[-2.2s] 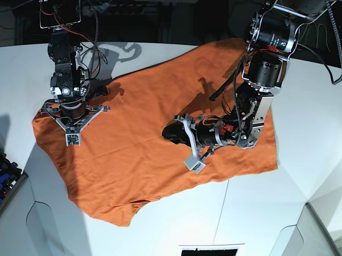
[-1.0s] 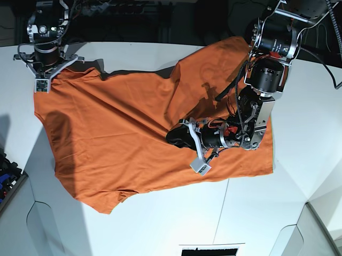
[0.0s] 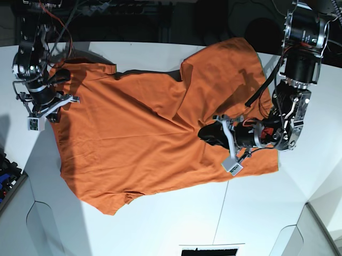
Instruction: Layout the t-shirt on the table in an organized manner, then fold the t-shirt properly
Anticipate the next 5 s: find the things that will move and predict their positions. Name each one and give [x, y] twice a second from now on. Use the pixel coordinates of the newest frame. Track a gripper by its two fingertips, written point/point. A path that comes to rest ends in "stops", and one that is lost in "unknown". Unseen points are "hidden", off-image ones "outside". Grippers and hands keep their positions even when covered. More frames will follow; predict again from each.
orange t-shirt: [160, 125] [162, 124] [160, 124] [159, 124] [159, 126] [159, 129] [159, 133] stops
robot's left gripper: [204, 140]/[198, 135] [248, 119]/[242, 114] [241, 140]/[235, 134] [248, 160]/[241, 156] [255, 134]/[249, 129] [253, 142]/[247, 138] [269, 150]/[263, 145] [297, 125]/[292, 122] [301, 86]/[293, 83] [306, 84]/[295, 80] [308, 85]/[296, 82]
robot's right gripper: [55, 124]/[55, 124] [57, 131]/[57, 131] [57, 115]/[57, 115] [53, 115]/[53, 115] [58, 110]/[58, 110] [57, 121]/[57, 121] [47, 121]/[47, 121] [45, 80]/[45, 80] [50, 54]/[38, 54] [53, 52]/[41, 50] [54, 54]/[42, 52]

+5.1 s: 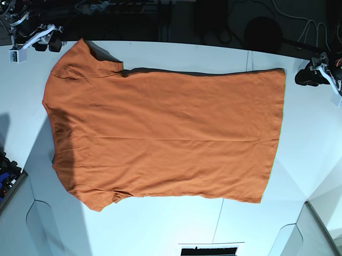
orange t-shirt: [157, 132] [157, 132] [157, 132] [157, 132] [156, 131] [154, 129] [153, 133] [156, 144] [156, 145] stops
robot's left gripper: [306, 85]/[294, 82] [294, 79]/[283, 76] [281, 74]/[270, 69] [281, 73]/[270, 68] [273, 67]/[272, 66] [266, 66]/[265, 65] [273, 82]/[272, 81] [283, 106]/[282, 106] [281, 123]/[280, 122] [288, 127]/[278, 122] [292, 118]/[283, 115]
robot's right gripper: [55, 55]/[43, 53] [62, 56]/[51, 55] [75, 55]/[63, 54] [77, 56]/[69, 56] [72, 57]/[72, 57] [49, 64]/[49, 64] [42, 86]/[42, 86] [40, 112]/[39, 111] [55, 129]/[54, 129] [55, 128]/[43, 124] [37, 99]/[26, 93]

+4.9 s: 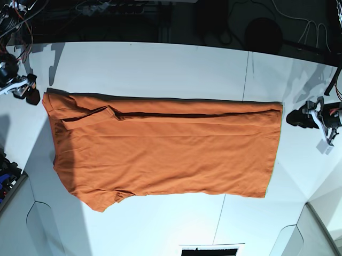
orange t-shirt: [158, 147] [158, 147] [157, 147] [158, 134] [156, 119] [154, 111] stops
robot's left gripper: [295, 123]/[286, 120] [280, 114]/[270, 111] [266, 114]/[263, 113] [279, 103]/[278, 103] [270, 76]/[269, 75] [268, 70]/[267, 69] [274, 81]/[265, 73] [298, 106]/[289, 100] [296, 112]/[287, 105] [295, 113]/[285, 105] [292, 114]/[281, 106]
robot's right gripper: [33, 107]/[22, 100] [49, 100]/[38, 94] [55, 98]/[54, 98] [50, 81]/[50, 81] [48, 63]/[47, 63] [48, 56]/[47, 56] [43, 61]/[34, 60] [4, 103]/outside [21, 132]/[12, 130] [35, 174]/[26, 169] [75, 170]/[66, 165]

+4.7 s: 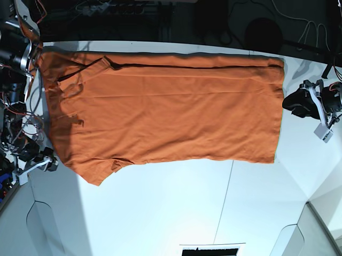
orange t-shirt: [155, 111] [155, 111] [155, 111] [155, 111] [155, 111] [155, 111] [155, 111] [153, 112] [154, 109] [155, 99] [156, 92]
robot's left gripper: [292, 112]/[281, 104] [298, 122]/[287, 116] [277, 160]/[266, 158] [284, 167]/[272, 167] [268, 166]/[256, 165] [263, 162]/[261, 162] [262, 161]/[261, 161] [272, 155]/[271, 155] [277, 156]/[277, 156] [277, 135]/[276, 135] [278, 122]/[278, 122]
robot's right gripper: [52, 172]/[43, 167] [84, 171]/[75, 166] [83, 170]/[74, 165] [83, 168]/[74, 164] [83, 168]/[74, 164] [82, 171]/[73, 166] [76, 168]/[75, 168] [63, 179]/[62, 178] [64, 171]/[64, 171] [67, 136]/[66, 136] [61, 124]/[60, 124]

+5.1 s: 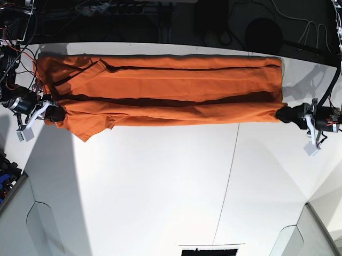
orange t-shirt: [156, 91] [156, 86] [155, 82] [153, 83] [154, 83] [155, 85] [158, 93] stops
robot's left gripper: [278, 117]/[278, 117] [274, 94]/[273, 94] [274, 91]/[269, 87] [274, 98]/[269, 94] [275, 99]/[270, 95] [269, 99]/[264, 94] [265, 103]/[260, 98] [276, 103]/[271, 99] [275, 98]/[270, 94] stops
robot's right gripper: [61, 124]/[60, 124] [61, 114]/[60, 114] [62, 103]/[56, 103] [45, 121]/[32, 122] [50, 82]/[50, 82] [69, 72]/[69, 72] [70, 100]/[69, 100] [70, 122]/[60, 125] [68, 163]/[58, 163] [96, 149]/[91, 150] [89, 162]/[89, 162]

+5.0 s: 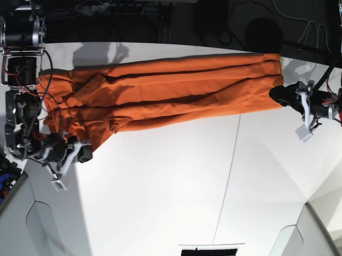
orange t-shirt: [157, 94] [157, 94] [157, 93] [157, 93] [157, 93] [157, 93] [157, 93] [157, 93] [157, 93] [173, 94] [198, 96]
robot's left gripper: [275, 98]/[269, 94] [275, 98]/[269, 94] [275, 98]/[270, 94] [296, 121]/[291, 118] [303, 95]/[297, 94] [298, 83]/[292, 82] [299, 86]/[290, 85] [280, 84]/[271, 82] [272, 81]/[269, 80] [291, 98]/[290, 98] [316, 109]/[315, 108]
robot's right gripper: [89, 162]/[89, 162] [69, 148]/[68, 148] [62, 116]/[61, 116] [69, 111]/[58, 116] [82, 116]/[82, 117] [83, 132]/[83, 132] [85, 110]/[85, 110] [85, 109]/[84, 109] [87, 110]/[86, 110] [83, 119]/[83, 119] [88, 123]/[88, 123]

